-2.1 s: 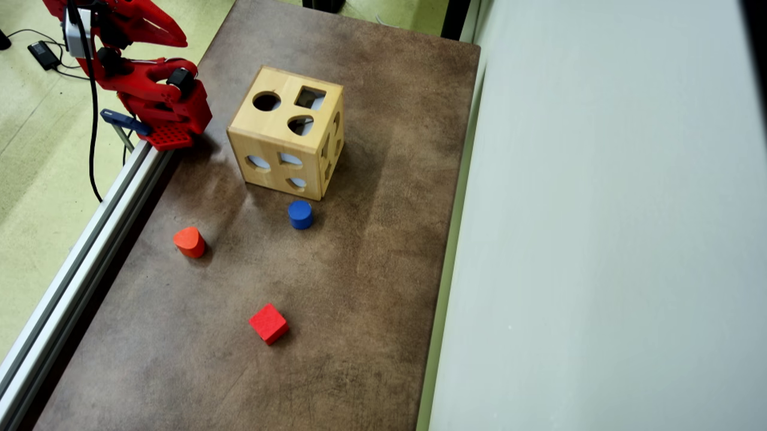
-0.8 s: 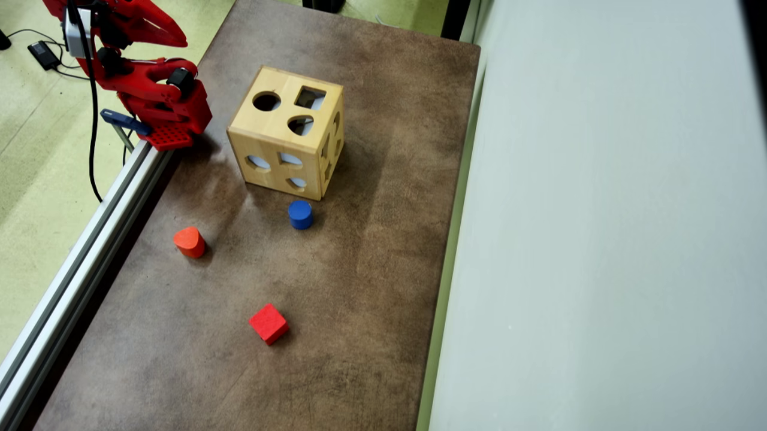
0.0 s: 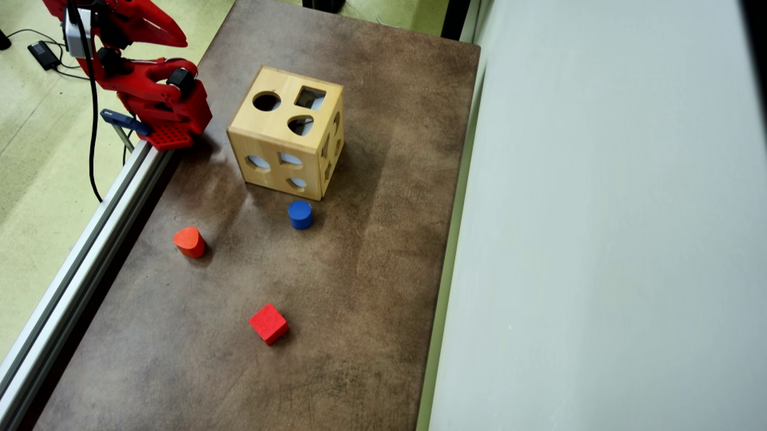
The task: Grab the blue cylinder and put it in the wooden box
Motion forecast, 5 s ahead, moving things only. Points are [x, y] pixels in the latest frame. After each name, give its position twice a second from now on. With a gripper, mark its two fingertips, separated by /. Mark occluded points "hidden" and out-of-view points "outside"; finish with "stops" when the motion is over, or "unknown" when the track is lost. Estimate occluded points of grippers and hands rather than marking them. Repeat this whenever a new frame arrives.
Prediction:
gripper: [192, 48]/[192, 47] [192, 48]/[192, 47] [199, 53]/[200, 52] [226, 102]/[227, 102] [249, 193]/[249, 194] [283, 206]/[284, 206] [294, 196]/[294, 197] [278, 190]/[301, 205] [281, 208]/[308, 229] [287, 204]/[315, 223] [285, 206]/[307, 222]

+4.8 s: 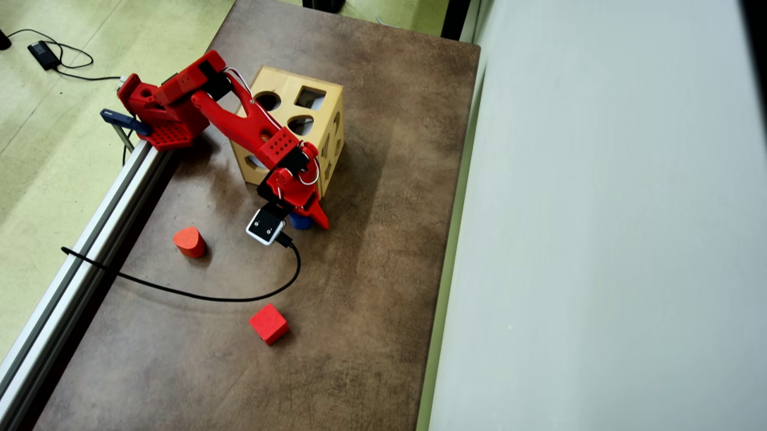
blue cylinder: [301, 214] [276, 237] [274, 238] [274, 238] [274, 238] [274, 238] [273, 238] [273, 233] [270, 229] [272, 224] [276, 221]
gripper: [284, 205]/[311, 225] [287, 207]/[293, 211] [284, 204]/[291, 210] [272, 202]/[295, 220] [258, 209]/[280, 229] [248, 223]/[270, 245] [251, 227]/[273, 248] [254, 231]/[265, 241] [254, 230]/[258, 235] [261, 224]/[281, 241] [259, 213]/[280, 229]

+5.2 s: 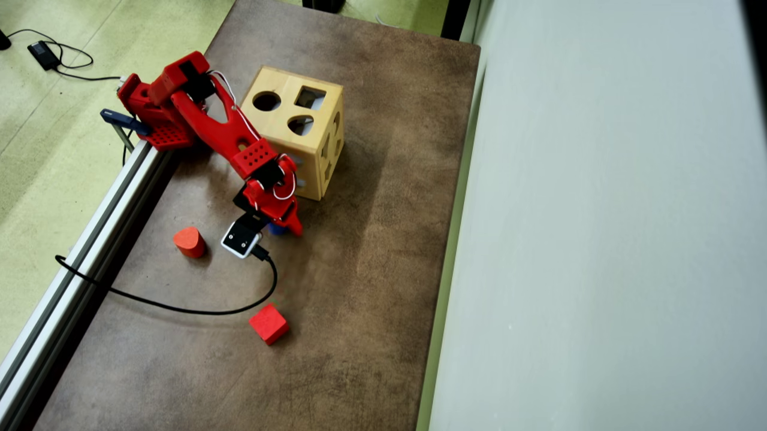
blue cylinder: [277, 220] [277, 223] [272, 224] [271, 225] [268, 225] [265, 224] [262, 221] [259, 204] [253, 133] [267, 97] [268, 94]
gripper: [261, 211]/[282, 227] [265, 208]/[277, 216] [263, 206]/[273, 213] [259, 212]/[278, 227] [252, 212]/[271, 227] [253, 212]/[270, 226] [253, 212]/[266, 222] [251, 197]/[264, 206] [247, 128]/[262, 132] [252, 94]/[268, 95] [253, 88]/[270, 88]

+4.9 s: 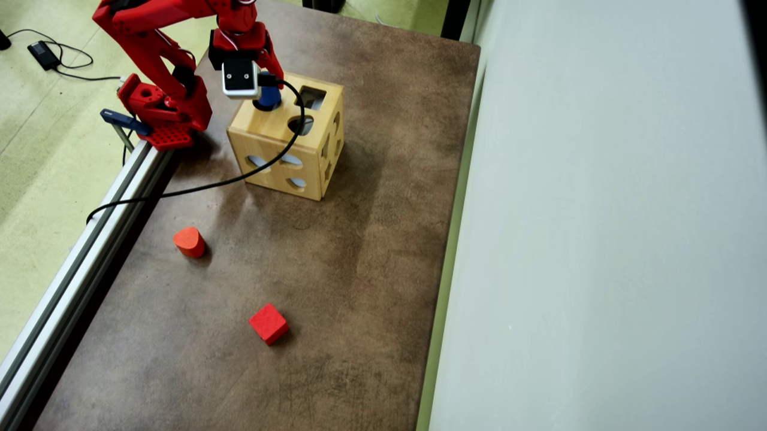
gripper: [253, 89]/[270, 89] [251, 90]/[267, 90] [251, 90]/[274, 90] [236, 65]/[254, 55] [203, 43]/[209, 23] [198, 50]/[202, 31] [191, 47]/[192, 47] stops

